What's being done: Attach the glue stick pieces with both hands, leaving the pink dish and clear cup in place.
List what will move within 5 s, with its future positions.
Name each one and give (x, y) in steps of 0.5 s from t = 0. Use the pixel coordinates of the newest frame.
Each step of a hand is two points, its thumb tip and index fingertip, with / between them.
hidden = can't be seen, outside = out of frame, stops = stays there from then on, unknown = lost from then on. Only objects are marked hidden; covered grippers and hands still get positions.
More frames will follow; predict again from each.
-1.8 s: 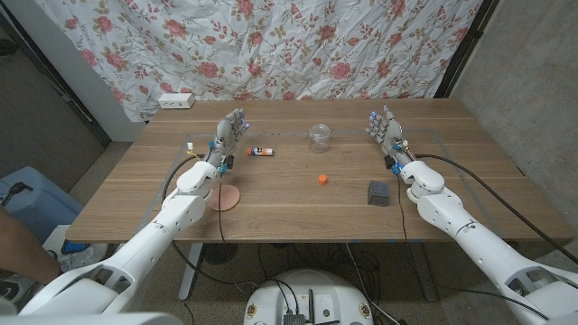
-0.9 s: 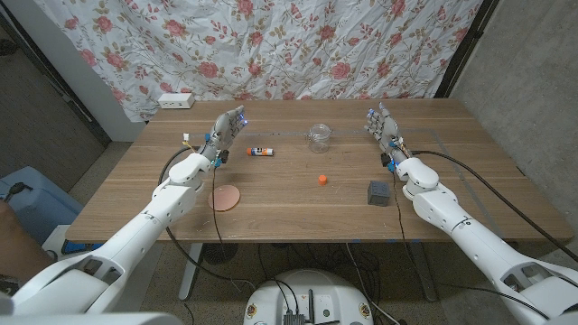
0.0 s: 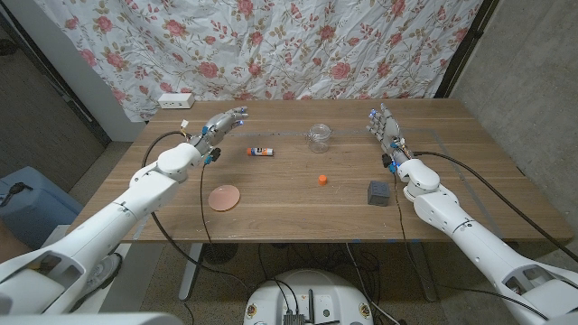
left robot hand: (247, 116)/(246, 108) (253, 121)/(250, 111) (256, 127)/(256, 116) (259, 134)/(260, 121) (260, 139)/(262, 126) (259, 144)/(262, 130) (257, 150)/(263, 135) (257, 159)/(264, 139) (262, 162)/(265, 144) stops

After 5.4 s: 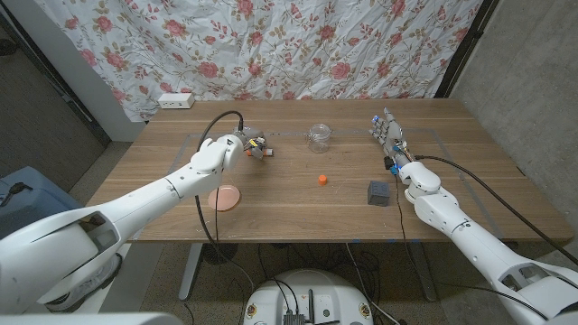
left robot hand: (261, 159)/(261, 148) (259, 157)/(260, 149) (257, 155)/(259, 149) (256, 155)/(259, 148) (255, 155)/(258, 147) (254, 153)/(258, 146) (254, 150)/(257, 143) stops
right robot hand: (376, 117)/(386, 108) (377, 117)/(386, 109) (377, 117)/(387, 109) (375, 116)/(385, 108) (374, 115)/(384, 107) (370, 117)/(378, 107) (366, 122)/(368, 109) (362, 126)/(359, 110) (354, 126)/(351, 113) (339, 128)/(343, 117) (330, 140)/(335, 122)

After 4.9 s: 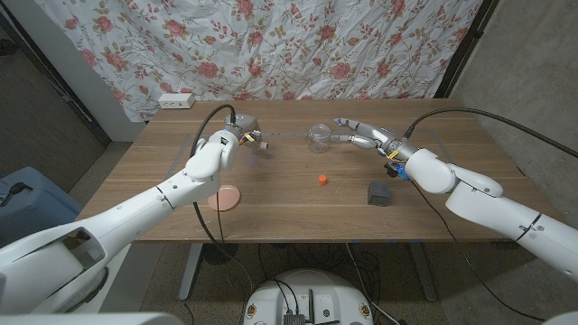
right robot hand: (331, 138)/(336, 121) (327, 150)/(329, 128) (324, 160)/(323, 135) (321, 170)/(318, 143) (322, 180)/(316, 153) (324, 182)/(316, 159) (325, 184)/(317, 163) (326, 187)/(318, 167) (327, 189)/(320, 172) stops

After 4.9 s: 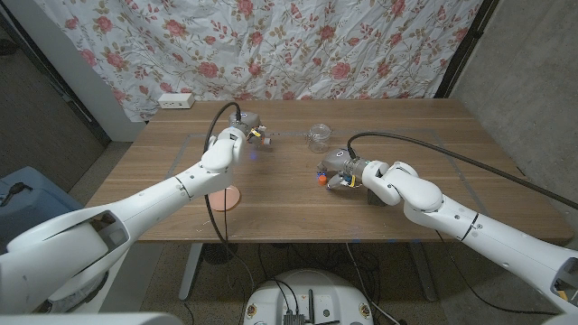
white and orange glue stick body: (256, 139) (256, 140) (257, 139) (257, 139) (258, 140) (260, 142) (262, 144) (265, 145) (268, 146) (272, 148) (277, 148)
orange glue stick cap: (322, 180) (322, 180) (322, 180) (322, 178) (324, 175) (326, 169) (328, 163) (329, 157) (330, 152) (329, 146) (329, 141)
left robot hand: (255, 143)/(258, 136) (255, 144)/(258, 137) (256, 143)/(259, 136) (256, 143)/(259, 136) (256, 143)/(260, 137) (259, 146)/(261, 139) (262, 148)/(263, 141) (266, 149)/(267, 142) (269, 150)/(270, 142) (272, 151)/(274, 143) (277, 151)/(278, 144)
right robot hand: (327, 187)/(321, 174) (327, 186)/(322, 175) (327, 185)/(322, 175) (327, 183)/(322, 174) (328, 179)/(324, 170) (330, 173)/(326, 164) (333, 166)/(328, 159) (334, 161)/(331, 153) (334, 155)/(333, 147) (333, 149)/(333, 141) (332, 145)/(332, 136)

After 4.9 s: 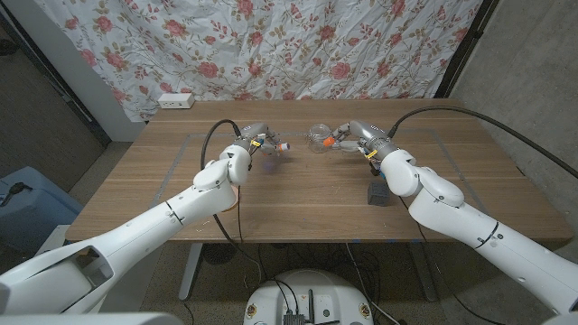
white and orange glue stick body: (276, 148) (282, 148) (285, 148) (289, 146) (292, 146) (294, 145) (297, 146) stops
orange glue stick cap: (329, 142) (329, 138) (330, 135) (327, 132) (323, 130) (321, 129) (320, 128) (319, 129) (317, 130) stops
left robot hand: (276, 151)/(277, 144) (281, 150)/(283, 144) (284, 150)/(286, 143) (288, 148)/(290, 141) (291, 146)/(292, 140) (293, 146)/(295, 139) (295, 147)/(297, 140) stops
right robot hand: (331, 145)/(332, 137) (332, 143)/(332, 134) (333, 139)/(333, 130) (331, 136)/(331, 127) (327, 134)/(327, 125) (324, 133)/(325, 124) (323, 132)/(324, 124) (323, 133)/(323, 124) (321, 134)/(321, 126) stops

